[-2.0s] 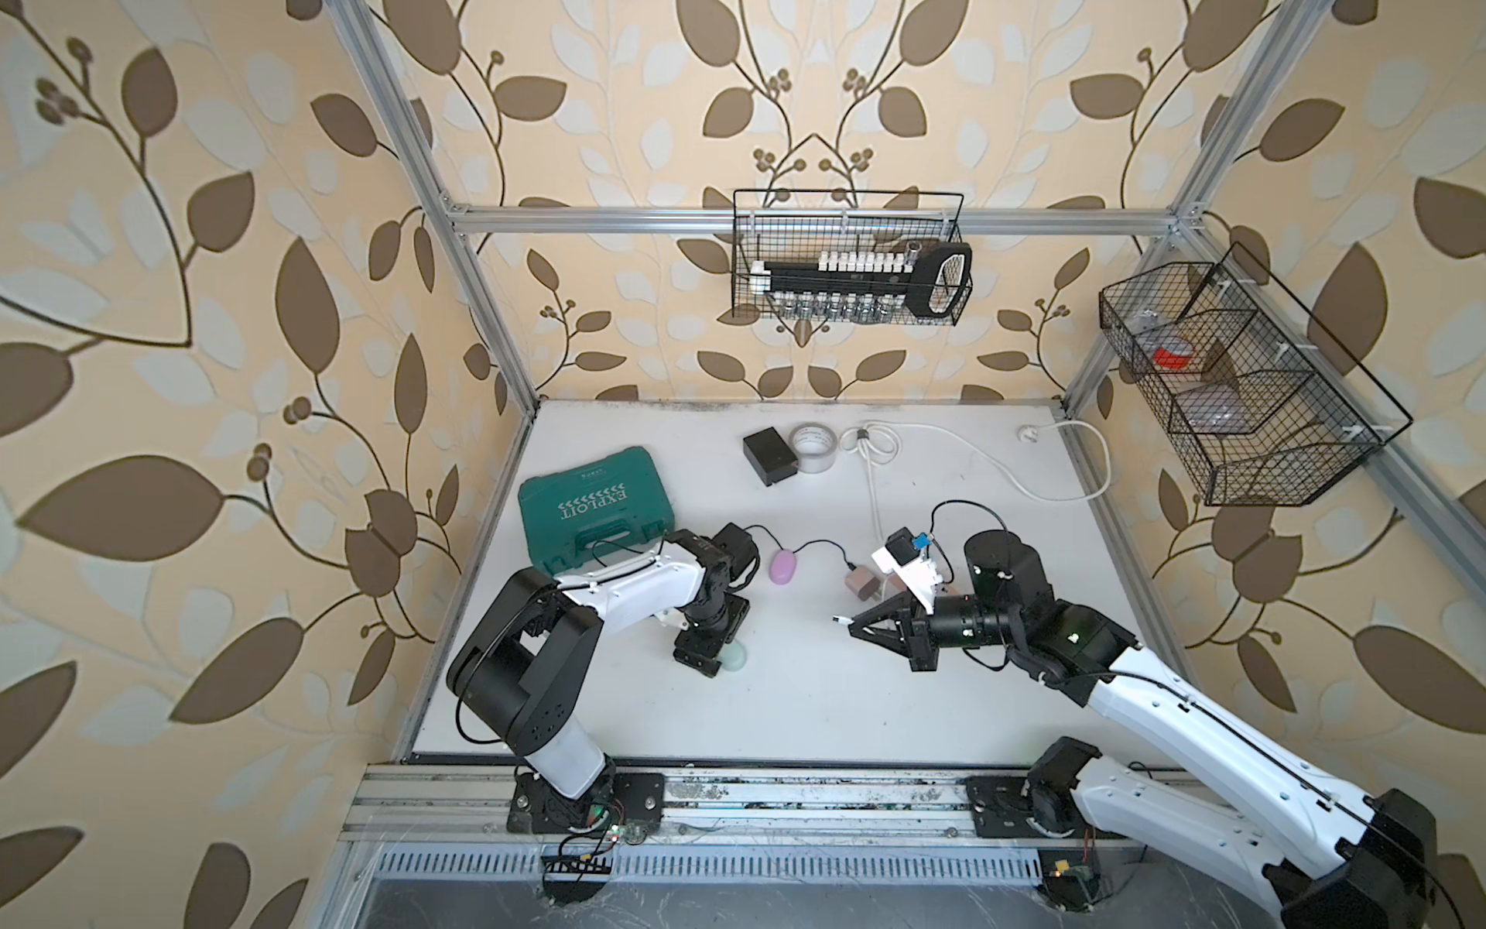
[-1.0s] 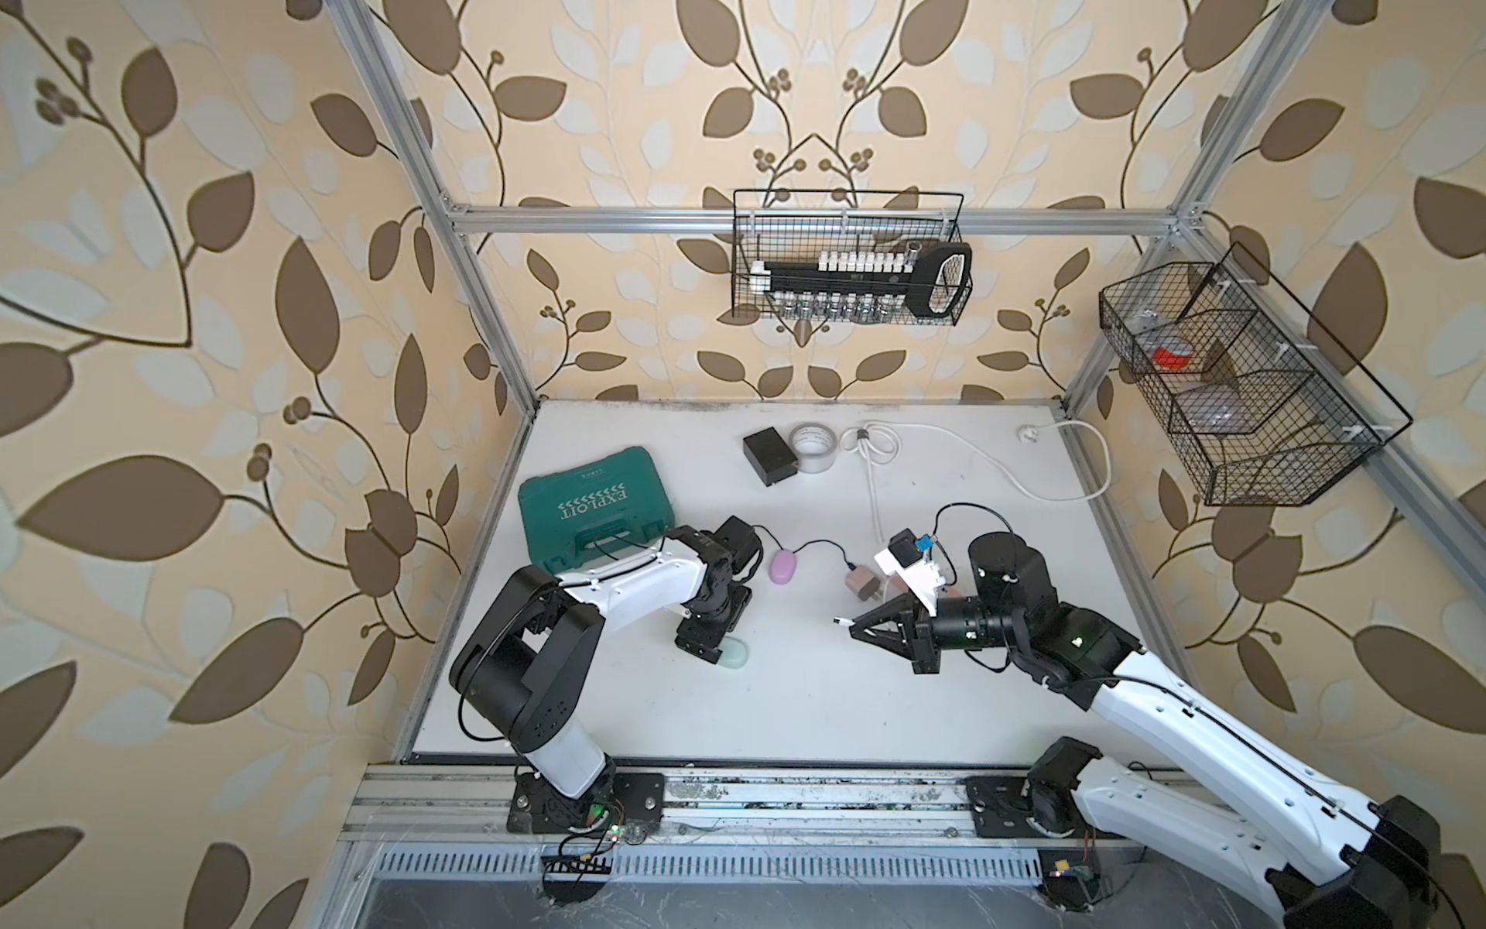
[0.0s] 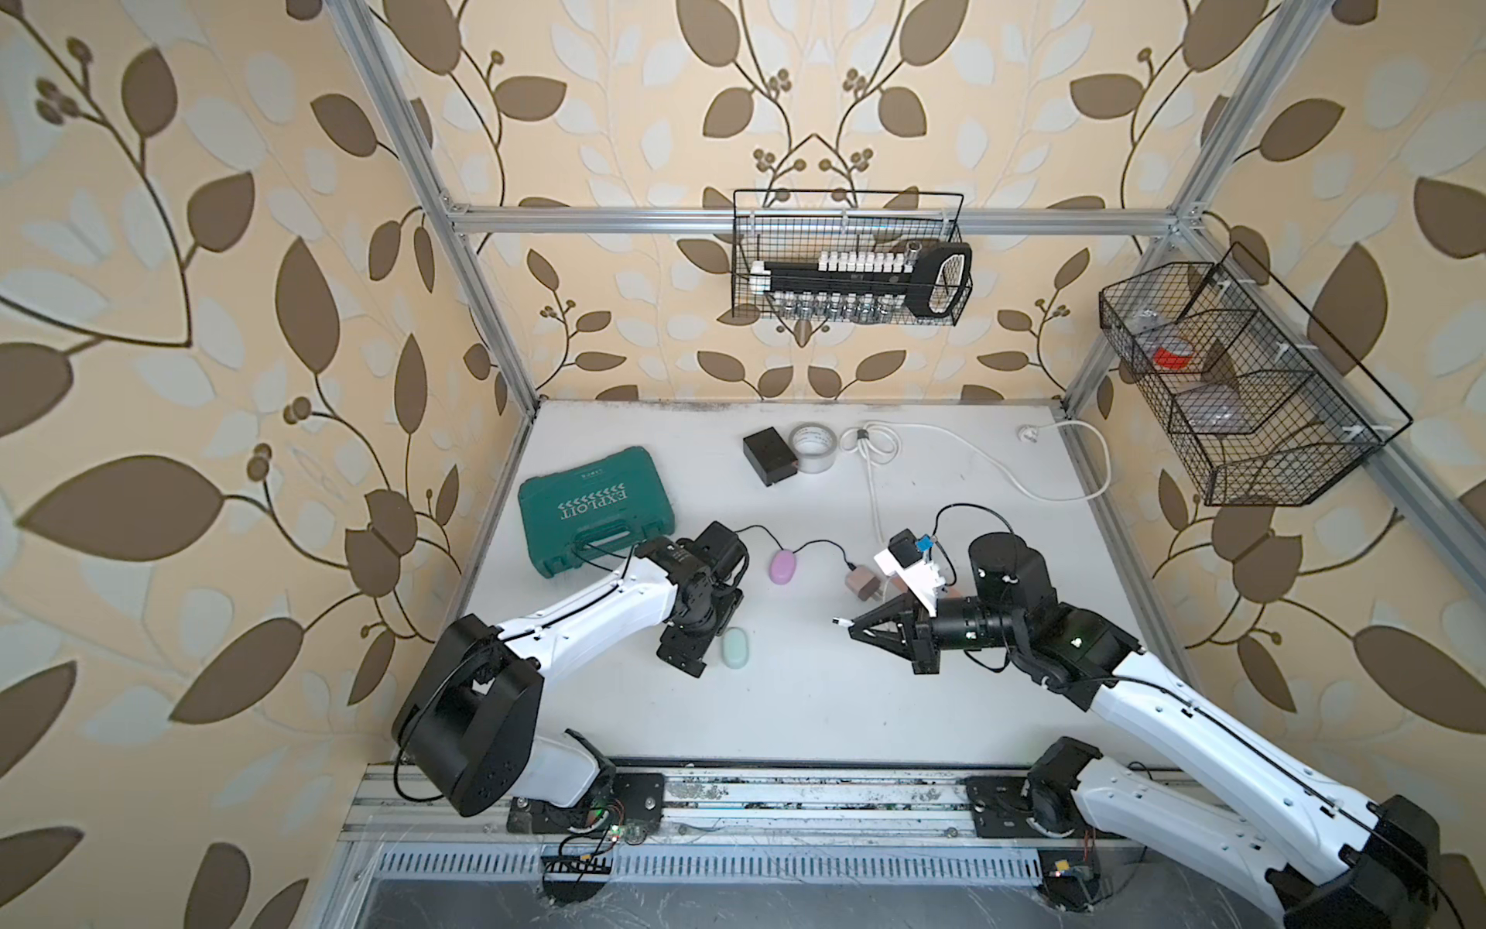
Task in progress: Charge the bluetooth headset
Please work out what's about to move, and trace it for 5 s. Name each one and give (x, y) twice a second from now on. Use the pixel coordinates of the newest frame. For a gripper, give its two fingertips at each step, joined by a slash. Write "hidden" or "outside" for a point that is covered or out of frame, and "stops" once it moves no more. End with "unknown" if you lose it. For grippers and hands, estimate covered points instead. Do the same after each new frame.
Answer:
white charging cable: (857, 599) (858, 601) (859, 602) (859, 602) (859, 602) (853, 600) (847, 598) (837, 591) (832, 584) stops
robot's left gripper: (698, 666)/(725, 617) (720, 676)/(743, 619) (728, 681)/(743, 624) (728, 681)/(741, 629) (732, 668)/(740, 631) (726, 653)/(737, 619) (718, 606)/(741, 577) (729, 589)/(752, 560) (746, 588)/(767, 558) stops
robot's right gripper: (851, 632)/(851, 630) (852, 633)/(852, 632) (852, 636)/(853, 635) (852, 637)/(852, 636) (851, 636)/(851, 635) (852, 635)/(852, 634) (847, 627)/(847, 626) (810, 611)/(810, 611) (796, 600)/(797, 599) stops

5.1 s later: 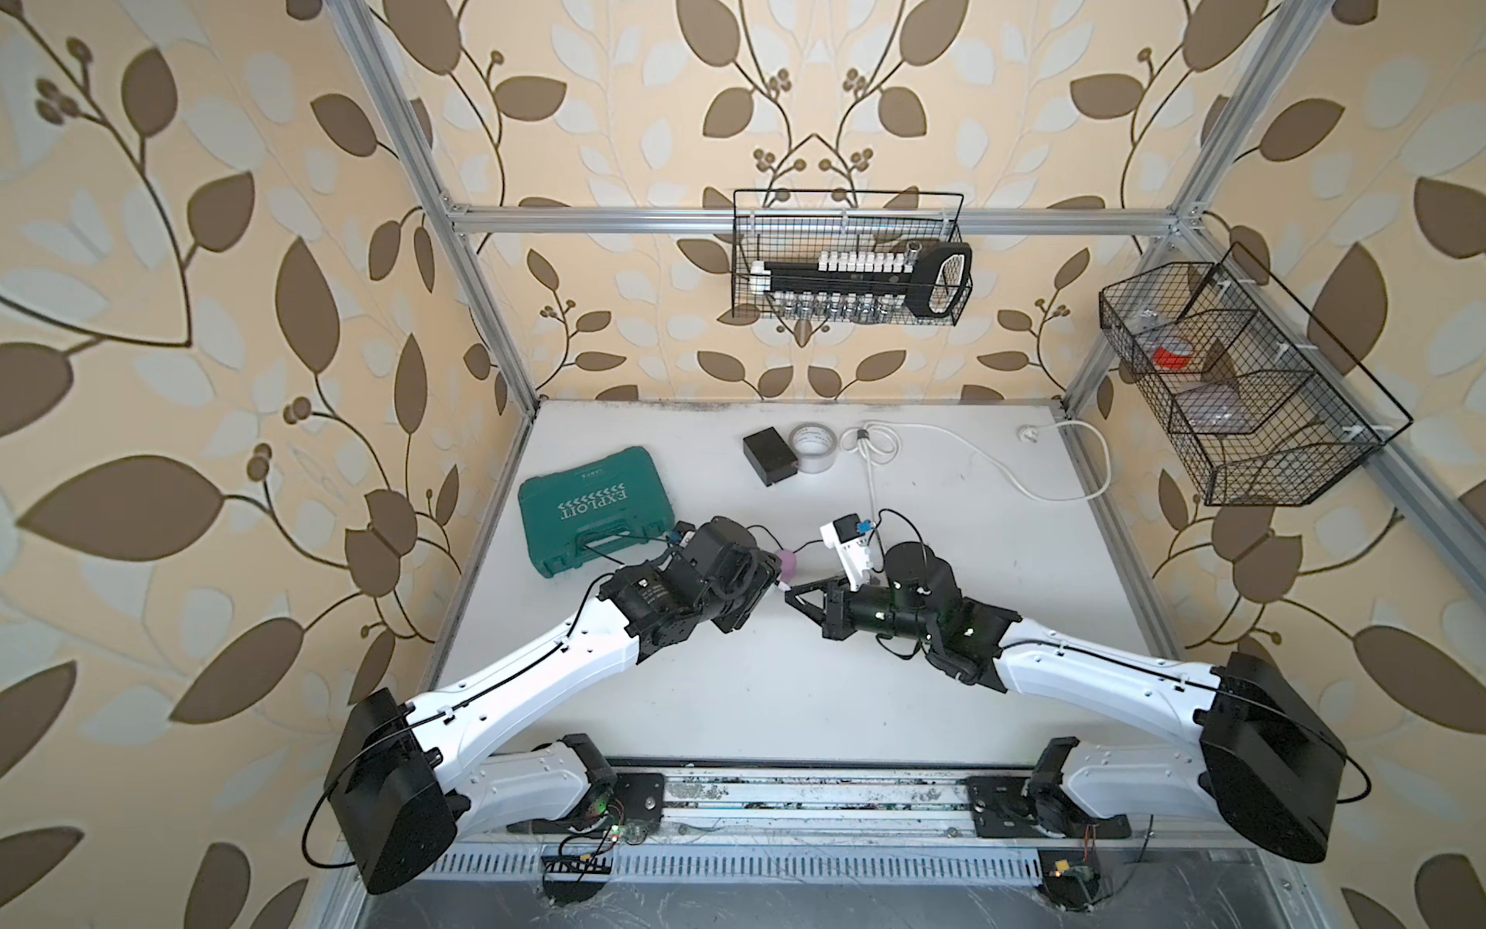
robot's right gripper: (787, 596)/(788, 596) (783, 597)/(783, 597) (778, 591)/(779, 591) (780, 587)/(781, 588) (782, 586)/(782, 586) (777, 582)/(778, 582) (778, 580)/(778, 580) (777, 576)/(778, 576) (774, 574)/(775, 574) (772, 573)/(774, 574) (791, 568)/(802, 569)

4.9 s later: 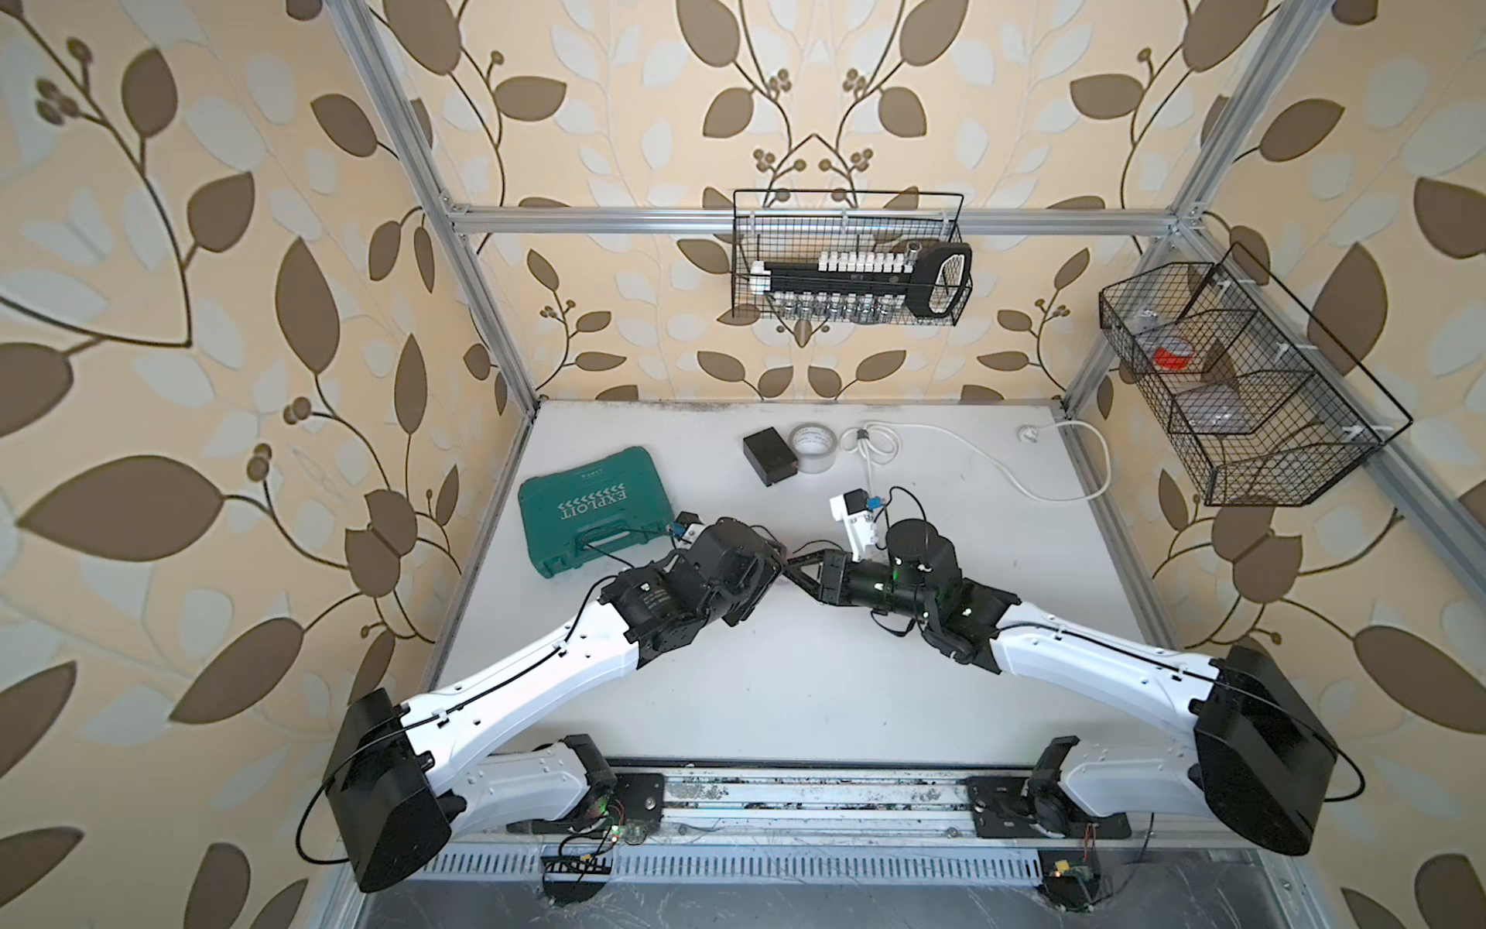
white charging cable: (824, 581) (824, 590) (834, 617) (834, 626) (830, 629) (833, 606) (831, 597) stops
robot's left gripper: (760, 579)/(782, 550) (752, 597)/(775, 568) (772, 631)/(799, 606) (773, 632)/(802, 612) (770, 633)/(800, 615) (765, 632)/(804, 611) (748, 624)/(801, 598) (695, 603)/(751, 573) (678, 614)/(734, 584) stops
robot's right gripper: (782, 565)/(791, 567) (842, 578)/(856, 576) (899, 590)/(918, 589) (912, 595)/(931, 595) (914, 594)/(933, 594) (914, 593)/(934, 593) (911, 599)/(932, 599) (896, 601)/(920, 599) (872, 599)/(899, 592) (846, 589)/(879, 578) (841, 585)/(873, 572)

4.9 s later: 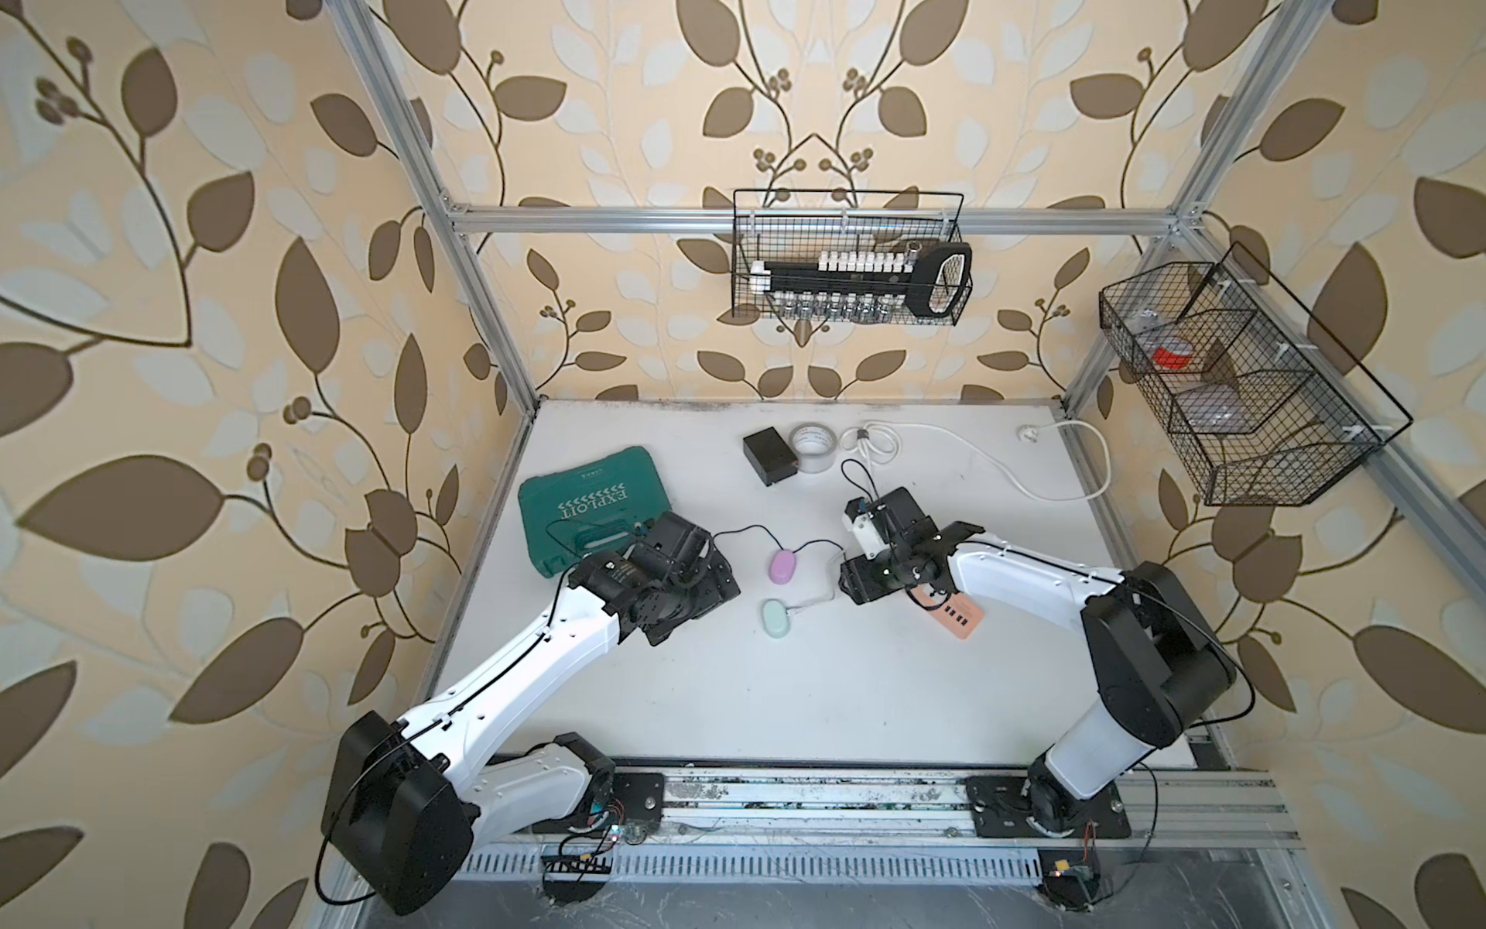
pinkish-brown charger plug: hidden hidden hidden hidden hidden (933, 566) (907, 553) (875, 564) stops
black charging cable: (783, 543) (783, 543) (794, 543) (809, 546) (844, 544) (869, 524) (859, 518) (842, 532) hidden hidden hidden
robot's left gripper: (677, 617)/(730, 584) (676, 616)/(727, 582) (675, 618)/(726, 584) (681, 615)/(731, 580) (690, 611)/(740, 578) (710, 573)/(758, 546) (742, 537)/(780, 519) (801, 533)/(830, 522) (843, 559)/(869, 556) (859, 568)/(871, 566) (854, 574)/(878, 571)
robot's right gripper: (841, 586)/(873, 573) (843, 589)/(872, 576) (853, 595)/(872, 586) (883, 599)/(905, 591) (922, 604)/(946, 597) (918, 577)/(937, 566) (908, 556)/(925, 540) (867, 579)/(880, 557) (851, 582)/(864, 557) stops

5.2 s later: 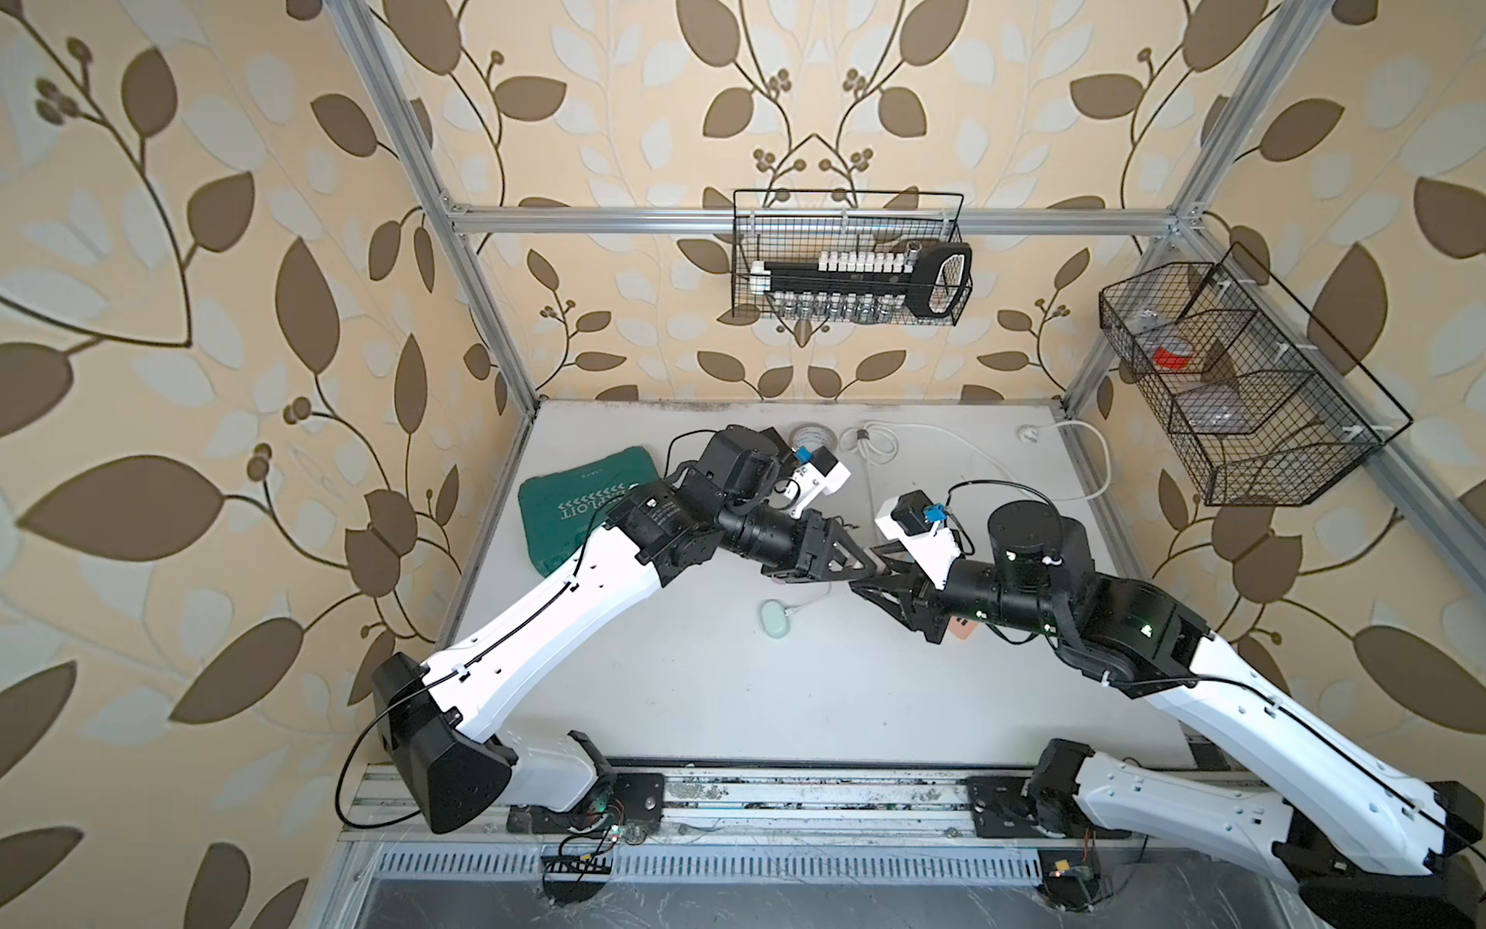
pinkish-brown charger plug: (866, 569) (860, 573) (845, 584) (828, 597) (820, 595) (824, 591) (843, 601) hidden hidden hidden (810, 564)
robot's left gripper: (858, 574)/(875, 572) (859, 575)/(870, 574) (824, 574)/(839, 576) (813, 593)/(828, 598) (811, 583)/(826, 589) (812, 583)/(827, 589) (833, 589)/(848, 594) (857, 595)/(872, 601) (889, 589)/(903, 597) (893, 584)/(908, 590) (836, 567)/(852, 571)
robot's right gripper: (852, 584)/(866, 559) (849, 591)/(868, 555) (871, 611)/(912, 558) (936, 553)/(980, 547) (990, 553)/(1013, 564) (978, 563)/(995, 573) (965, 585)/(981, 596) (941, 594)/(956, 605) (934, 595)/(948, 606) (942, 589)/(961, 602) (930, 576)/(959, 581)

